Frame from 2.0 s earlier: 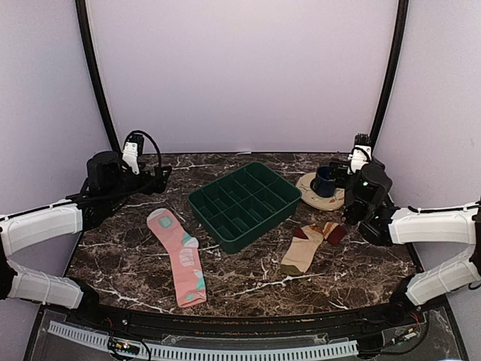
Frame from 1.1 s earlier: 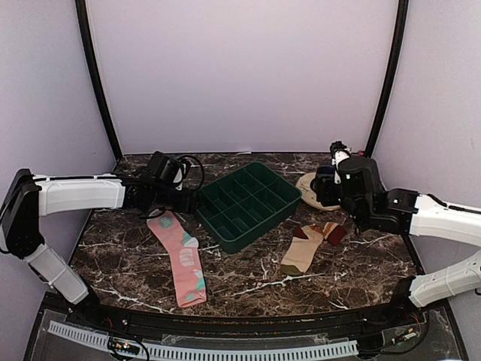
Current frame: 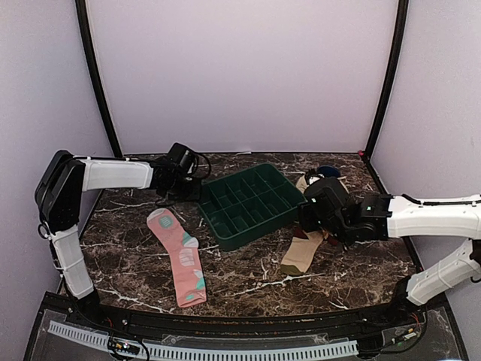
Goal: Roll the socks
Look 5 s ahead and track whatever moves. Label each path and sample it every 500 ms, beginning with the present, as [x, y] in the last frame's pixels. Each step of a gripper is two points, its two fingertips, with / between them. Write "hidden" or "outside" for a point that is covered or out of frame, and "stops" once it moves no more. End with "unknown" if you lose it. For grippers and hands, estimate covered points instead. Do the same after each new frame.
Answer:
green divided tray: [250, 205] [240, 216] [232, 188] [226, 173] stops
pink patterned sock: [180, 255] [166, 256] [166, 256] [166, 256] [166, 256] [166, 256] [166, 256] [166, 256] [166, 256] [167, 256] [182, 256]
robot's left gripper: [193, 196]/[199, 196] [198, 187]/[200, 186] [187, 168]/[189, 168] [181, 160]/[183, 159] [176, 167]/[189, 161] [151, 153]/[166, 145] [129, 194]/[145, 187] [125, 208]/[139, 200] [124, 214]/[137, 206] [127, 215]/[139, 208] [129, 219]/[142, 211]
robot's right gripper: [298, 208]/[318, 204] [291, 210]/[311, 204] [286, 215]/[308, 207] [283, 230]/[305, 221] [262, 243]/[283, 229] [212, 265]/[227, 242] [181, 304]/[186, 277] [163, 278]/[168, 261] [171, 261]/[174, 253] [177, 257]/[180, 252] [190, 253]/[193, 249]

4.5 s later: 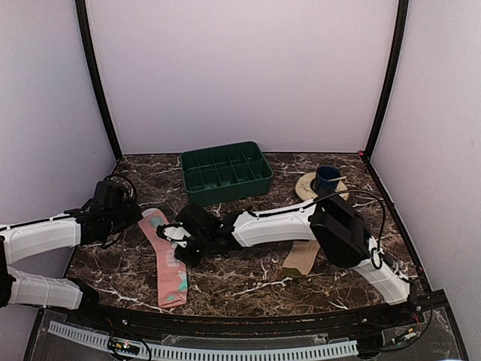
pink patterned sock: [167, 256] [183, 256] [199, 257] [204, 257] [205, 256] [205, 256] [205, 256] [205, 256] [205, 257] [207, 257] [207, 262]
robot's left gripper: [127, 216]/[140, 208] [129, 219]/[142, 212] [143, 215]/[156, 209] [162, 219]/[176, 215] [163, 216]/[177, 213] [161, 215]/[176, 211] [160, 215]/[175, 211] [160, 215]/[175, 211] [160, 215]/[175, 211] [160, 215]/[175, 211] [165, 218]/[179, 214]
robot's right gripper: [177, 256]/[180, 251] [192, 252]/[195, 249] [211, 259]/[216, 255] [215, 270]/[226, 255] [217, 303]/[220, 281] [217, 316]/[216, 295] [222, 314]/[220, 295] [221, 312]/[218, 294] [219, 311]/[217, 300] [221, 306]/[221, 305] [222, 304]/[222, 303]

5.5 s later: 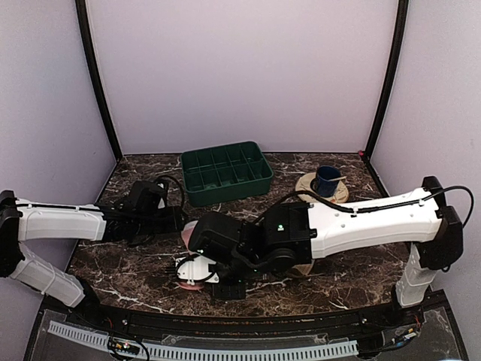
pink patterned sock: [205, 258] [204, 254] [204, 254] [204, 253] [203, 251] [202, 250] [201, 248] stops
robot's left gripper: [173, 219]/[188, 217] [188, 230]/[196, 229] [201, 246]/[203, 245] [197, 261]/[197, 261] [190, 270]/[191, 269] [185, 260]/[186, 260] [187, 259]/[188, 258] [192, 255]/[194, 254] [188, 253]/[189, 252] [183, 251]/[184, 250] [181, 244]/[182, 244]
robot's right gripper: [206, 283]/[206, 282] [213, 275]/[213, 274] [215, 267]/[215, 267] [208, 252]/[208, 251] [205, 239]/[205, 238] [204, 232]/[204, 231] [200, 226]/[199, 225] [201, 214]/[201, 214] [201, 215]/[201, 215] [201, 214]/[201, 213] [200, 217]/[200, 216]

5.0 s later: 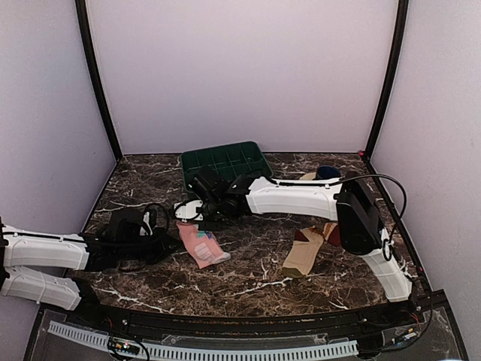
pink patterned sock: [201, 245] [202, 245] [202, 245] [202, 244] [202, 243] [202, 243] [203, 244] [204, 247] [205, 249] [206, 253] [207, 255]
robot's left gripper: [181, 244]/[182, 244] [185, 242]/[186, 242] [186, 239]/[187, 239] [186, 238]/[187, 237] [188, 223]/[189, 222] [194, 218]/[196, 217] [203, 217]/[205, 215] [203, 223]/[205, 221] [206, 224]/[207, 223] [207, 227]/[209, 226] [208, 230]/[209, 229]
robot's right gripper: [200, 217]/[200, 216] [200, 215]/[200, 214] [199, 222]/[199, 217] [197, 224]/[199, 207] [199, 215]/[204, 196] [206, 212]/[206, 212] [201, 230]/[201, 230] [204, 244]/[204, 244] [211, 257]/[211, 257] [216, 261]/[216, 261] [216, 265]/[217, 265]

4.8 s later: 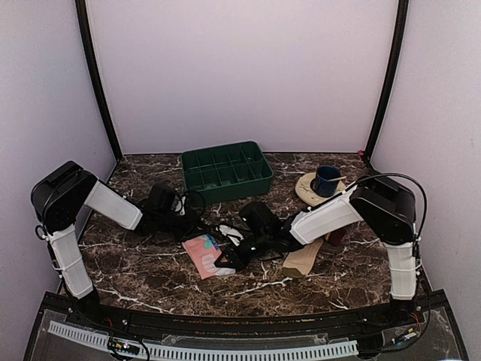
robot's left gripper: [208, 230]/[209, 229] [212, 230]/[212, 229] [220, 227]/[221, 227] [223, 228]/[224, 228] [225, 228]/[225, 228] [225, 228]/[225, 228] stops
robot's right gripper: [216, 266]/[216, 265] [212, 260]/[214, 257] [200, 251]/[202, 248] [200, 256]/[202, 253] [198, 269]/[201, 266] [199, 274]/[202, 271] [201, 280]/[205, 274] [210, 287]/[213, 275] [217, 282]/[220, 266] [219, 283]/[220, 268] [216, 280]/[216, 275]

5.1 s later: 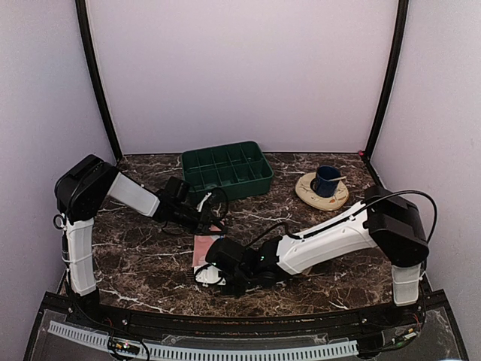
robot's left gripper: [225, 232]/[226, 232] [220, 213]/[224, 213] [200, 222]/[206, 222] [187, 231]/[192, 231] [188, 246]/[193, 246] [189, 255]/[194, 256] [193, 260]/[198, 262] [199, 261]/[204, 265] [205, 267]/[210, 273] [205, 264]/[211, 271] [207, 263]/[213, 270]
robot's right gripper: [216, 279]/[216, 277] [219, 278]/[219, 277] [219, 277]/[220, 276] [214, 272]/[214, 271] [213, 269]/[213, 269] [212, 267]/[212, 267] [212, 268]/[212, 268] [215, 271]/[215, 270] stops

